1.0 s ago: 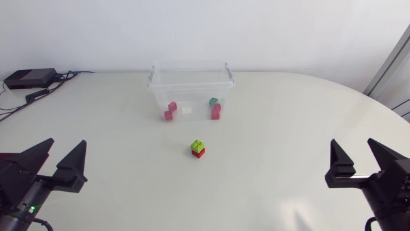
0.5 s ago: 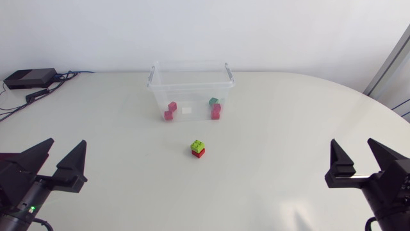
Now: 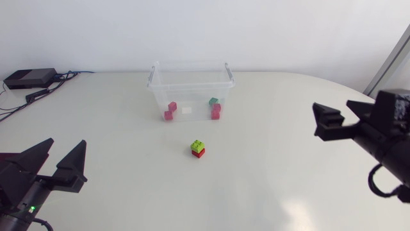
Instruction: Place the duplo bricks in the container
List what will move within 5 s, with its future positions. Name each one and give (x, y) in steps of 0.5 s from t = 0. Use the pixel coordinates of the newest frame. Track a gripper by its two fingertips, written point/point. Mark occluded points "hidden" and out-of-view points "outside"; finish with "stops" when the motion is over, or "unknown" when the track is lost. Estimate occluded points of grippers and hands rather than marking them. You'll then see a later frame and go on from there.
red duplo brick: (198, 152) (198, 152) (198, 152) (198, 152) (198, 152) (198, 152) (200, 141) (202, 126) hidden hidden hidden
right gripper: (315, 103)/(348, 101) (243, 110)/(266, 102) (220, 125)/(239, 114) (197, 140)/(212, 126) (192, 151)/(204, 136) (194, 159)/(204, 144) (196, 147)/(205, 135) (199, 130)/(206, 121) (206, 96)/(214, 88) (214, 61)/(221, 54) (213, 54)/(220, 48)

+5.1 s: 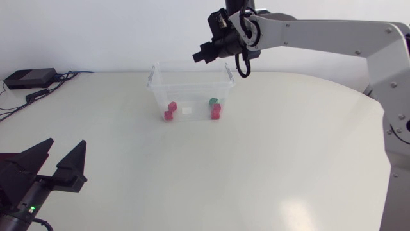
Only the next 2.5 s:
lime green duplo brick: hidden (211, 78) (185, 112) stops
red duplo brick: hidden (207, 79) (181, 100) stops
right gripper: (211, 56)/(218, 50) (206, 62)/(222, 52) (226, 46)/(243, 36) (270, 63)/(296, 55) (314, 80)/(349, 73) (348, 94)/(391, 88)

